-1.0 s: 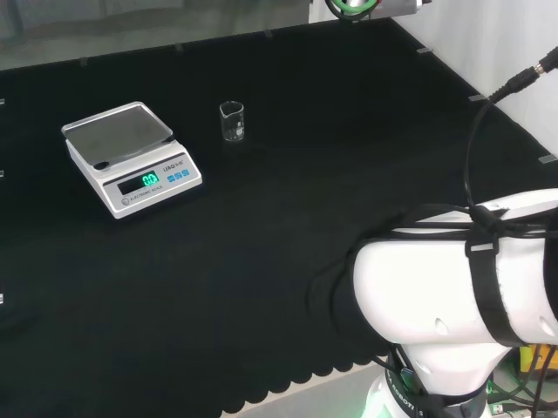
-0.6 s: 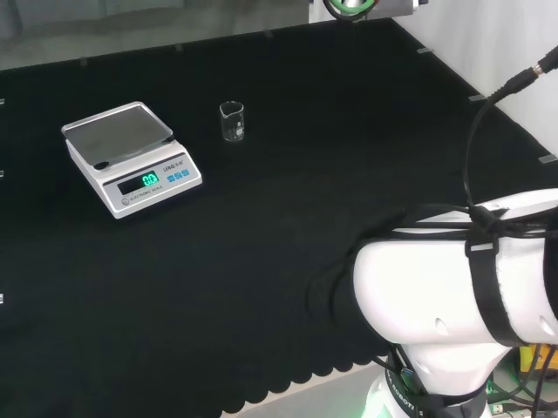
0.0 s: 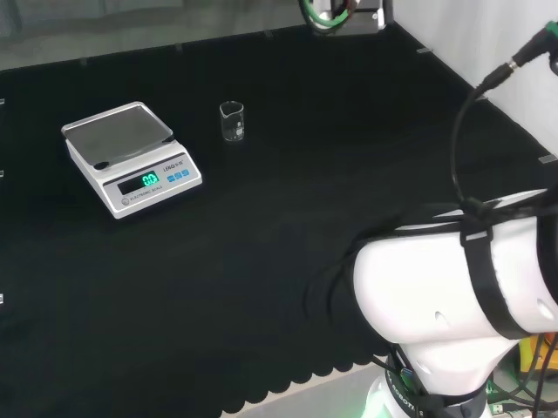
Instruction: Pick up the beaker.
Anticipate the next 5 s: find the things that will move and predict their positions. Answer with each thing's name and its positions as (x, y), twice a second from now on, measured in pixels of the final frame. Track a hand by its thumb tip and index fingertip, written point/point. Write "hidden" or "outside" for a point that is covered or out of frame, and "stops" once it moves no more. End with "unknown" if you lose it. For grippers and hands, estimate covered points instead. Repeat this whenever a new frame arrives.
five-fingered robot hand: outside (231, 3)/(282, 2) (228, 40)/(268, 17) (219, 44)/(253, 20) (214, 66)/(242, 39) (214, 87)/(242, 62) (210, 98)/(237, 74) (208, 107)/(234, 83) (208, 115)/(234, 91) (211, 122)/(236, 99) (219, 130)/(233, 107)

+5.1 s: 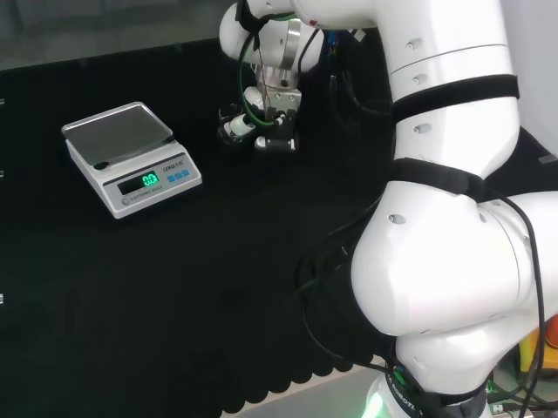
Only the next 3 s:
small clear glass beaker: (232, 121) (233, 119) (239, 108) (251, 87) (264, 63) (266, 53) (252, 59)
five-fingered robot hand: (221, 132)/(233, 109) (221, 129)/(235, 111) (233, 120)/(246, 99) (245, 97)/(258, 76) (257, 71)/(270, 50) (258, 59)/(271, 40) (242, 65)/(259, 44)

